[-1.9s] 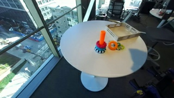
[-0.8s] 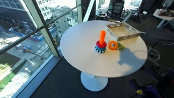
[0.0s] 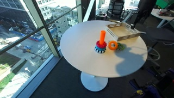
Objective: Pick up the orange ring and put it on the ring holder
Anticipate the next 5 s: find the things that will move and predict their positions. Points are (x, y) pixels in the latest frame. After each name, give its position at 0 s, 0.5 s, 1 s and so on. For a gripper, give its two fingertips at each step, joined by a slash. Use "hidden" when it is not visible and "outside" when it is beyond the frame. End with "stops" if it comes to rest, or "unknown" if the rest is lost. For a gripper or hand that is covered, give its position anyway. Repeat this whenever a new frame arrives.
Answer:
orange ring: (113, 45) (113, 45) (113, 45) (113, 45) (113, 45) (113, 45) (113, 45) (113, 45) (113, 41) (114, 37) (114, 32)
gripper: (141, 24)/(133, 29) (138, 28)/(130, 32) (137, 31)/(128, 35) (131, 35)/(123, 39) (126, 39)/(119, 42) (122, 41)/(115, 44) (119, 41)/(113, 45) (116, 43)/(114, 44) (116, 41)/(115, 41) (117, 36)/(116, 37) (116, 32)/(116, 32)

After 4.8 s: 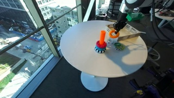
orange ring: (114, 34) (113, 30) (112, 24) (110, 26) (108, 28) (106, 30) (105, 29) (105, 29) (104, 31) (104, 31) (103, 32)
gripper: (117, 34)/(116, 34) (116, 29)/(115, 29) (115, 24)/(115, 24) (113, 25)/(112, 25) (110, 28)/(109, 28) (108, 30)/(108, 30) (108, 29)/(107, 29) (107, 30)/(107, 30) (107, 31)/(106, 31) (107, 31)/(106, 31) (109, 31)/(104, 31)

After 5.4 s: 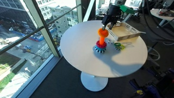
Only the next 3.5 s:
orange ring: (103, 33) (102, 38) (101, 42) stops
gripper: (110, 30)/(103, 30) (110, 29)/(103, 29) (111, 28)/(104, 29) (116, 26)/(109, 28) (126, 25)/(119, 27) (140, 21)/(132, 24) (151, 14)/(143, 17) (165, 7)/(155, 11)

